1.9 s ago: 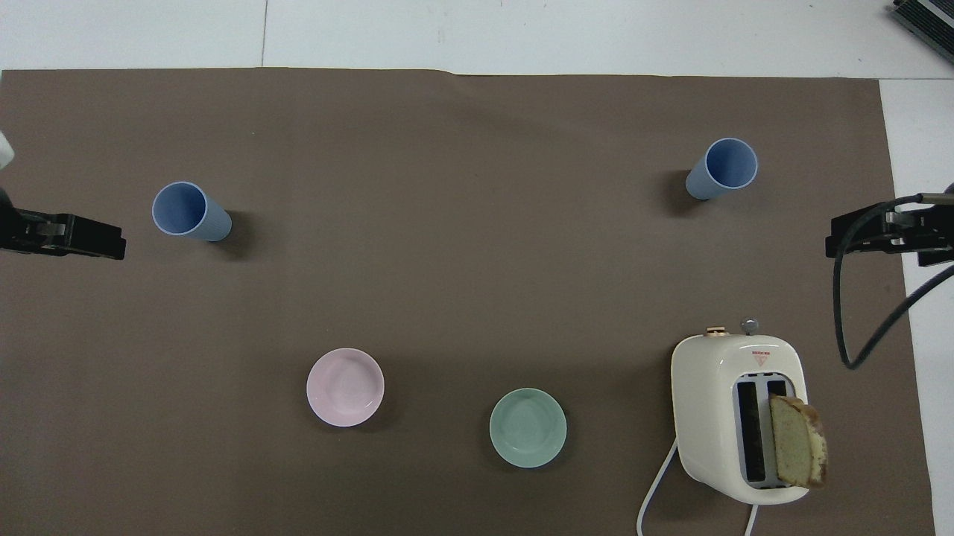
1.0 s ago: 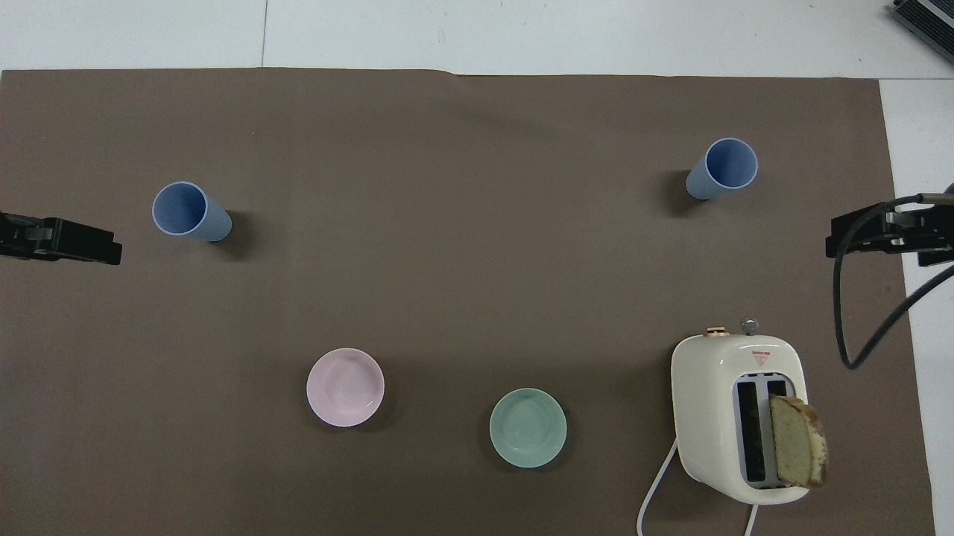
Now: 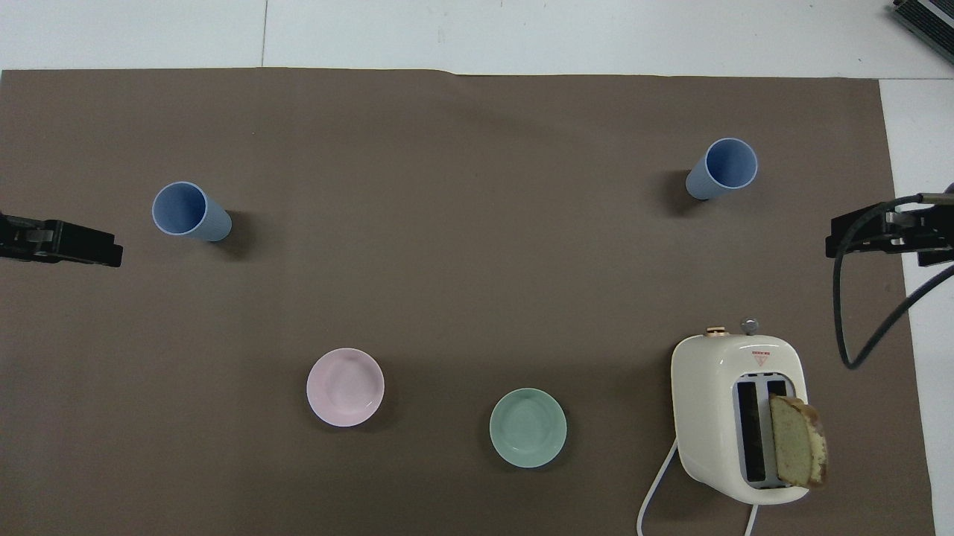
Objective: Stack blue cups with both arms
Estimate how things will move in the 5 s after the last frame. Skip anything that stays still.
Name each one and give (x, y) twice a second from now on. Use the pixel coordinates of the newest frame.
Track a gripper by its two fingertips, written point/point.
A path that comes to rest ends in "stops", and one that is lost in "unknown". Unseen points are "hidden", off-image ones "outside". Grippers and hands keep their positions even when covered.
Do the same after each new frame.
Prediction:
robot's left gripper: (111, 254)/(26, 251) (112, 255)/(26, 251) (112, 255)/(27, 251) (113, 255)/(27, 251) (117, 255)/(33, 253) (104, 217)/(30, 228) (128, 207)/(64, 223) (161, 210)/(105, 228) (166, 207)/(112, 227) (181, 208)/(134, 226) (161, 212)/(158, 213)
robot's right gripper: (918, 256)/(832, 248) (919, 255)/(832, 247) (918, 250)/(832, 242) (916, 244)/(830, 235) (915, 238)/(830, 230) (904, 228)/(821, 220) (857, 181)/(782, 174) (815, 157)/(748, 151) (790, 147)/(729, 144) (795, 145)/(736, 143) (795, 145)/(739, 144)

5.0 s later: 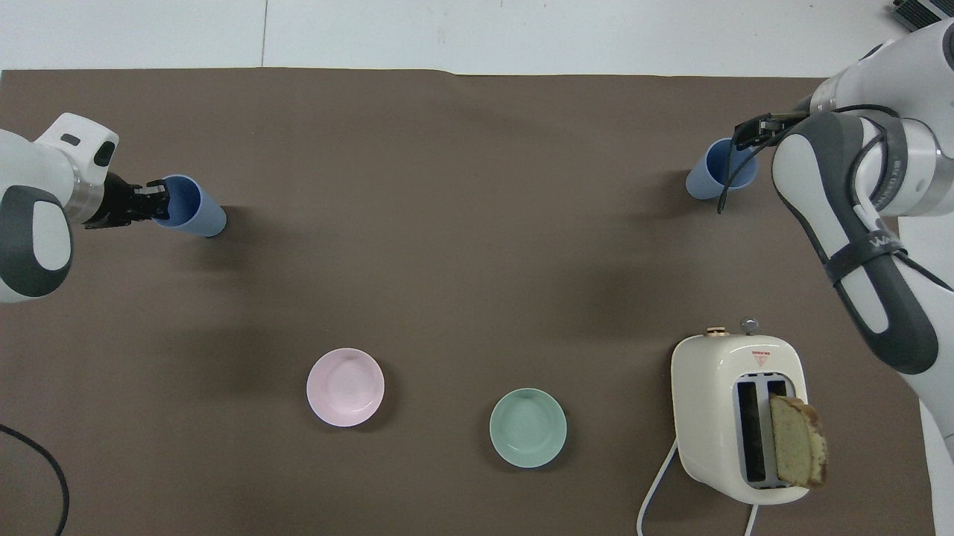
blue cup: (186, 205) (201, 167) (331, 191) (438, 220) (468, 243) stops
blue cup: (721, 168) (721, 168) (721, 168) (724, 162) (744, 150) (776, 156) (756, 164) (660, 176) (538, 210) (465, 233) (466, 237)
robot's left gripper: (161, 212)/(158, 213) (172, 175)/(169, 177) (306, 192)/(303, 193) (418, 227)/(415, 228) (445, 248)/(442, 249) (453, 243)/(424, 253) (434, 225)/(376, 246) (317, 210)/(251, 226) (222, 236)/(144, 241) (140, 254)/(57, 250) (123, 253)/(40, 251)
robot's right gripper: (795, 145)/(739, 144) (786, 160)/(732, 160) (765, 167)/(730, 167) (745, 163)/(742, 163) (770, 147)/(767, 147) (822, 157)/(818, 157) (794, 165)/(790, 164) (684, 181)/(680, 181) (509, 226)/(506, 226) (494, 233)/(490, 233) (494, 238)/(491, 238)

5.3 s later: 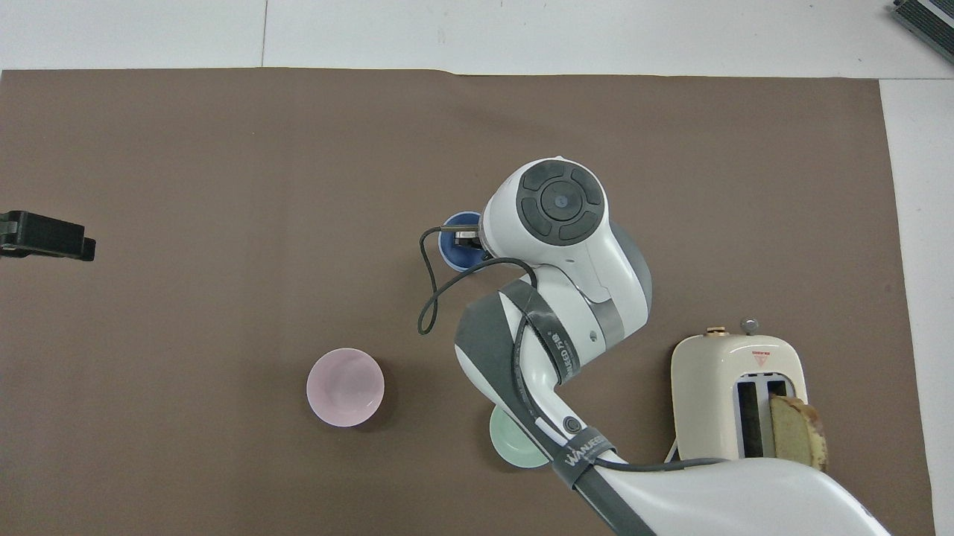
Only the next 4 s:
robot's left gripper: (83, 248)/outside (90, 260)/outside (89, 269)/outside (81, 270)/outside stops
robot's right gripper: (495, 242)/(492, 242) (496, 246)/(492, 246) (493, 244)/(490, 244) (506, 242)/(478, 240) (635, 211)/(570, 202) (819, 246)/(741, 235) (908, 267)/(818, 257) stops

